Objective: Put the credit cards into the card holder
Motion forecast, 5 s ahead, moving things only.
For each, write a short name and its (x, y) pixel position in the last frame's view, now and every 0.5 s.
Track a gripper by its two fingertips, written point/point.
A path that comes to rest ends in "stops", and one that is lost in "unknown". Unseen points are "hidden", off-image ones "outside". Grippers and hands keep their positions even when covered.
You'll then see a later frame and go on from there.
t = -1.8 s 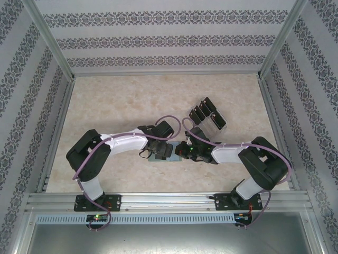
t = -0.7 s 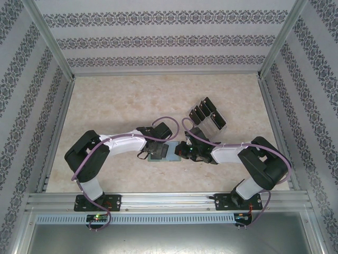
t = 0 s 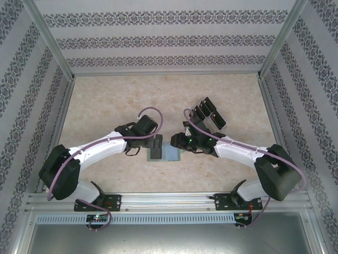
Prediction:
robot's left gripper: (139, 138)/(158, 141) (133, 148)/(151, 151) (134, 149)/(152, 152) (134, 149)/(152, 152) (134, 149)/(152, 152) (134, 149)/(152, 152) (134, 149)/(152, 152) (134, 149)/(152, 151) (127, 147)/(146, 147) (123, 147)/(142, 146) (118, 148)/(137, 145)
robot's right gripper: (172, 142)/(177, 144) (172, 149)/(179, 150) (170, 151)/(178, 151) (170, 151)/(177, 151) (170, 149)/(177, 149) (167, 151)/(174, 151) (162, 150)/(169, 150) (160, 149)/(166, 149) (158, 150)/(164, 151) (151, 148)/(157, 149) (142, 146)/(148, 147)

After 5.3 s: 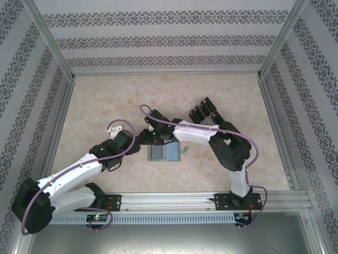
black credit card: (194, 117) hidden (194, 117) hidden hidden hidden hidden (191, 128) (184, 143) (176, 147) (170, 148)
robot's left gripper: (115, 146)/(134, 142) (124, 145)/(143, 145) (134, 144)/(152, 145) (134, 144)/(152, 145) (134, 144)/(152, 145) (134, 144)/(152, 145) (134, 144)/(152, 145) (135, 140)/(153, 142) (136, 142)/(154, 147) (132, 144)/(150, 149) (132, 145)/(149, 150)
robot's right gripper: (140, 142)/(146, 142) (159, 117)/(166, 119) (199, 120)/(204, 120) (202, 128)/(206, 127) (204, 128)/(208, 126) (206, 129)/(207, 128) (207, 128)/(207, 128) (200, 118)/(200, 118) (186, 143)/(186, 143) (177, 143)/(177, 143) (173, 146)/(173, 147)

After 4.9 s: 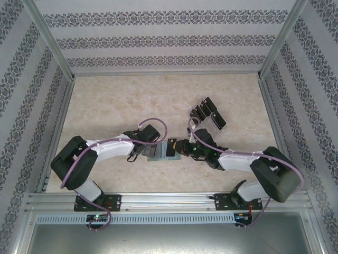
black credit card: (171, 148) (167, 149) (166, 150) (166, 151) (165, 151) stops
robot's right gripper: (174, 146)/(174, 146) (170, 147)/(170, 147) (169, 148)/(169, 149) (169, 149)/(170, 149) (169, 151)/(169, 151) stops

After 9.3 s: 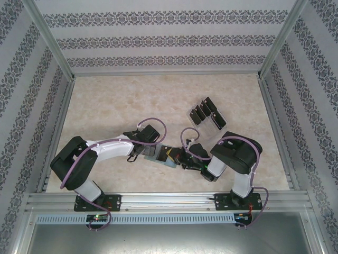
black credit card: (164, 153) (162, 153) (161, 153) (160, 153) (160, 154) (160, 154) (159, 154) (157, 154) (155, 154) (156, 153) (159, 153)
robot's left gripper: (131, 145)/(149, 149) (131, 145)/(149, 149) (131, 145)/(149, 149) (131, 145)/(149, 149) (141, 142)/(159, 147) (147, 147)/(164, 154) (148, 149)/(165, 156) (144, 147)/(162, 154) (140, 146)/(158, 152) (137, 142)/(156, 146) (135, 146)/(153, 150)
robot's right gripper: (168, 154)/(168, 154) (166, 153)/(166, 153) (161, 149)/(164, 153) (172, 156)/(178, 159) (177, 157)/(177, 157) (175, 158)/(175, 158) (175, 158)/(175, 158) (175, 158)/(176, 158) (175, 158)/(175, 158) (178, 150)/(178, 150) (178, 146)/(182, 147)

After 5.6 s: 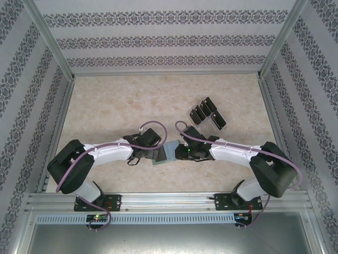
robot's left gripper: (136, 148)/(154, 151) (136, 148)/(154, 151) (137, 148)/(155, 151) (137, 148)/(155, 151) (137, 148)/(155, 151) (137, 148)/(155, 151) (137, 148)/(155, 151) (137, 148)/(155, 151) (137, 148)/(155, 151) (132, 145)/(151, 147) (127, 144)/(147, 144)
robot's right gripper: (177, 155)/(182, 155) (173, 155)/(179, 155) (169, 153)/(175, 154) (167, 151)/(173, 151) (171, 150)/(178, 150) (172, 153)/(180, 154) (174, 153)/(181, 153) (173, 153)/(181, 153) (167, 152)/(174, 152) (164, 152)/(172, 153) (161, 155)/(168, 155)

